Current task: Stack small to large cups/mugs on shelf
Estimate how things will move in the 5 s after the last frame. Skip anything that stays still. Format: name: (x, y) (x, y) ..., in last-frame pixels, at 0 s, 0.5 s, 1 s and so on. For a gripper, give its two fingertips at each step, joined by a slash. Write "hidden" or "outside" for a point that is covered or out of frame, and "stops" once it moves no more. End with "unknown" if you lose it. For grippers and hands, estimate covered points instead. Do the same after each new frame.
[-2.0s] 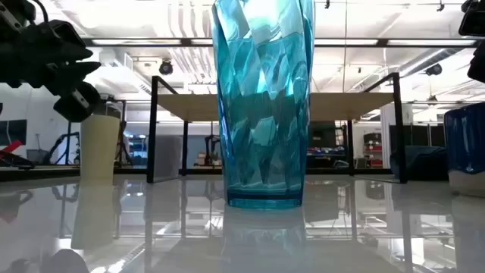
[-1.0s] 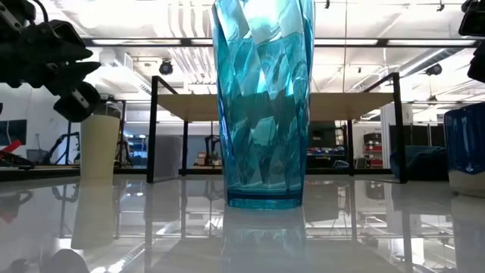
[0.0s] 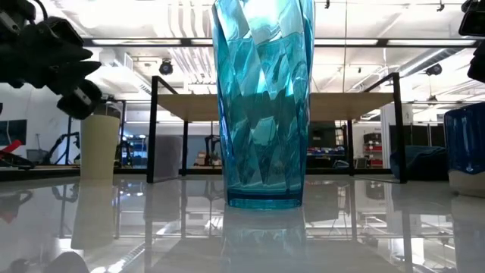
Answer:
blue faceted transparent tumbler: (264, 99) (264, 99) (264, 99) (264, 99) (264, 99) (264, 99) (264, 99) (264, 99) (264, 99) (264, 99) (252, 98)
robot's left gripper: (96, 77)/(90, 70) (125, 65)/(125, 59) (123, 66)/(123, 61) (120, 60)/(121, 55) outside outside outside outside (240, 18)/outside (236, 38)/(241, 18) (237, 71)/(243, 59)
robot's right gripper: (477, 57)/(474, 63) (477, 57)/(474, 63) (445, 61)/(444, 65) (413, 30)/(413, 35) outside outside outside outside outside stops

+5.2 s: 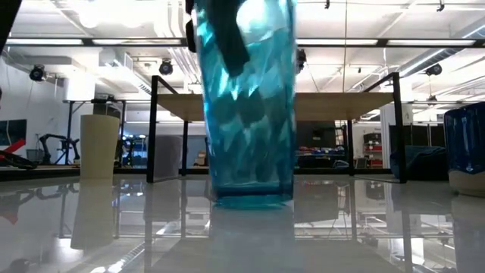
blue faceted transparent tumbler: (247, 97) (234, 65) (217, 27) (202, 44) (198, 50) (195, 55) stops
robot's left gripper: (236, 75)/(239, 67) (205, 16)/(205, 16) (197, 19)/(197, 19) (184, 42)/(184, 42) (182, 43)/(184, 42) (182, 42)/(186, 39) (184, 16)/(188, 11) (148, 26)/(152, 24) (99, 65)/(102, 65) (83, 98)/(89, 99) (94, 108)/(102, 108)
robot's right gripper: outside outside outside outside/(401, 3) outside/(397, 3) outside/(398, 4) outside/(403, 6) outside/(403, 4) outside/(403, 6) outside/(403, 7) outside/(402, 15)

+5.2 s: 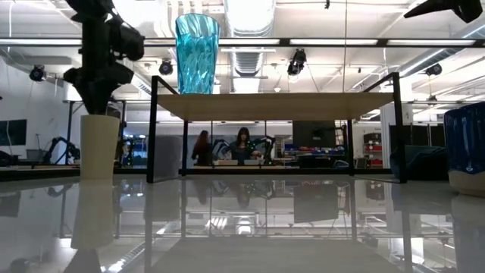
beige cup: (99, 146) (99, 146) (97, 136) (114, 78) (155, 41) (224, 42) (239, 44) (242, 44) (249, 38) (248, 40) (246, 42)
robot's left gripper: (93, 113)/(101, 113) (91, 127)/(99, 127) (99, 123)/(100, 123) (107, 62)/(107, 62) (141, 27)/(141, 27) (204, 31)/(204, 31) (223, 35)/(223, 35) (228, 33)/(228, 33) (234, 30)/(234, 30) stops
robot's right gripper: outside/(402, 17) outside/(402, 17) outside/(402, 17) outside/(405, 17) outside/(405, 16) outside/(401, 15) (392, 1)/(401, 19) outside outside (327, 14)/(327, 14) (288, 40)/(288, 40)

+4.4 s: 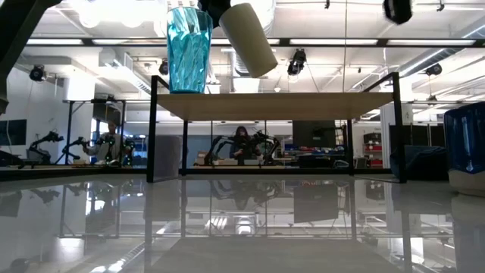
blue faceted transparent tumbler: (189, 50) (189, 50) (189, 50) (189, 50) (189, 50) (189, 50) (189, 50) (189, 50) (189, 50) (191, 51) (200, 53)
beige cup: (249, 40) (246, 41) (244, 44) (244, 50) (245, 55) (248, 63) stops
robot's left gripper: (234, 32)/(234, 32) (234, 31)/(234, 31) (230, 40)/(230, 40) (231, 49)/(231, 49) (234, 47)/(234, 47) (233, 49)/(235, 45) (231, 38)/(234, 31) (199, 18)/(203, 12) (155, 42)/(161, 39) (152, 58)/(159, 52) (166, 67)/(173, 61)
robot's right gripper: outside (293, 35)/(293, 35) (272, 52)/(272, 52) (272, 56)/(272, 56) (266, 67)/(266, 67) (266, 67)/(266, 67) (267, 67)/(267, 67) (265, 68)/(265, 68) stops

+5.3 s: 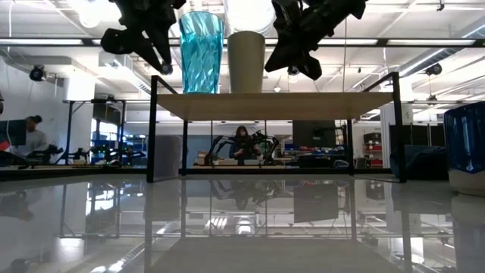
light grey faceted mug: (164, 156) (164, 156) (164, 156) (164, 156) (164, 156) (164, 156) (164, 156) (164, 156) (158, 154) (128, 143) (95, 109)
robot's left gripper: (162, 69)/(169, 63) (155, 61)/(163, 56) (149, 65)/(157, 61) (139, 76)/(147, 74) (131, 97)/(138, 96) (145, 124)/(152, 122) (147, 135)/(153, 134) (149, 141)/(156, 140) (144, 148)/(149, 148) (121, 139)/(121, 139) (92, 100)/(92, 100)
robot's right gripper: (266, 69)/(266, 70) (266, 68)/(266, 68) (262, 67)/(262, 67) (275, 51)/(277, 55) (293, 35)/(300, 46) (295, 45)/(303, 55) stops

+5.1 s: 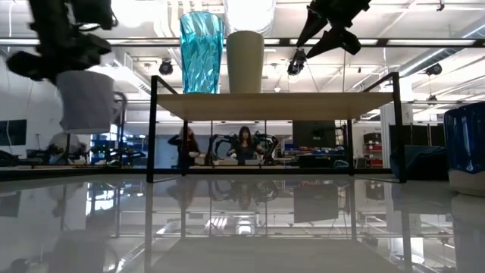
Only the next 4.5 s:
light grey faceted mug: (89, 102) (46, 101) (29, 122) (51, 114) (67, 100) (79, 101) (76, 120) (74, 134) stops
robot's left gripper: (76, 100)/(77, 100) (50, 101)/(50, 101) (44, 113)/(44, 113) (72, 117)/(72, 117) (84, 108)/(83, 107) (97, 105)/(97, 103) (101, 96)/(99, 87) (71, 79)/(70, 71) (23, 70)/(30, 62) outside
robot's right gripper: (297, 48)/(305, 57) (298, 48)/(305, 58) (298, 49)/(305, 57) (303, 50)/(309, 59) (306, 51)/(312, 59) (308, 51)/(314, 60) (307, 51)/(314, 61) (306, 50)/(314, 61) (307, 52)/(314, 62) (312, 53)/(318, 64)

